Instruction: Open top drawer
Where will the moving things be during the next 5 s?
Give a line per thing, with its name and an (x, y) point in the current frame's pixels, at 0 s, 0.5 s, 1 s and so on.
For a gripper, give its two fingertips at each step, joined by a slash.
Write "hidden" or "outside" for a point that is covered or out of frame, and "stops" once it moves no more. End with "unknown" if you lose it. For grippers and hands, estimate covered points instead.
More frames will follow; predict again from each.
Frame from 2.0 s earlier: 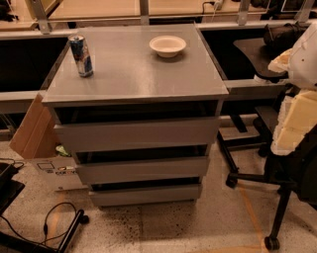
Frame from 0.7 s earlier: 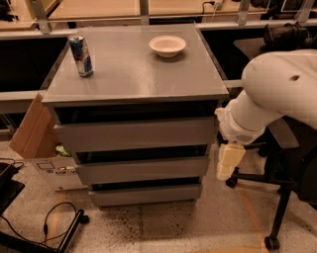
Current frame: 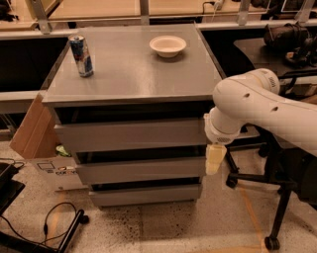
gray top drawer: (137, 126) (137, 126) (137, 126) (137, 130) (137, 134) (137, 137) (137, 142) (137, 143) (137, 144) (137, 149) (137, 161)
robot gripper with yellow fingers: (211, 172)/(206, 117) (204, 165)/(200, 115) (199, 159)/(196, 112) (198, 153)/(197, 120) (198, 148)/(197, 128) (198, 149)/(197, 131) (198, 163)/(196, 123) (199, 166)/(197, 120) (199, 173)/(197, 125) (198, 190)/(197, 159) (200, 195)/(199, 186)

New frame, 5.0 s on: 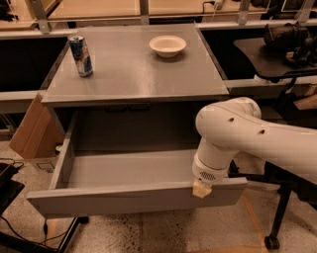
gray top drawer: (137, 161) (137, 168) (137, 168) (137, 168) (137, 168) (137, 168) (137, 168) (137, 168) stops
robot gripper with yellow fingers: (200, 195)/(199, 186) (195, 210)/(196, 182) (191, 217)/(193, 169) (190, 222)/(193, 160) (191, 213)/(193, 153) (194, 180)/(193, 145) (199, 168)/(198, 161) (202, 196)/(201, 193) (203, 199)/(202, 196) stops

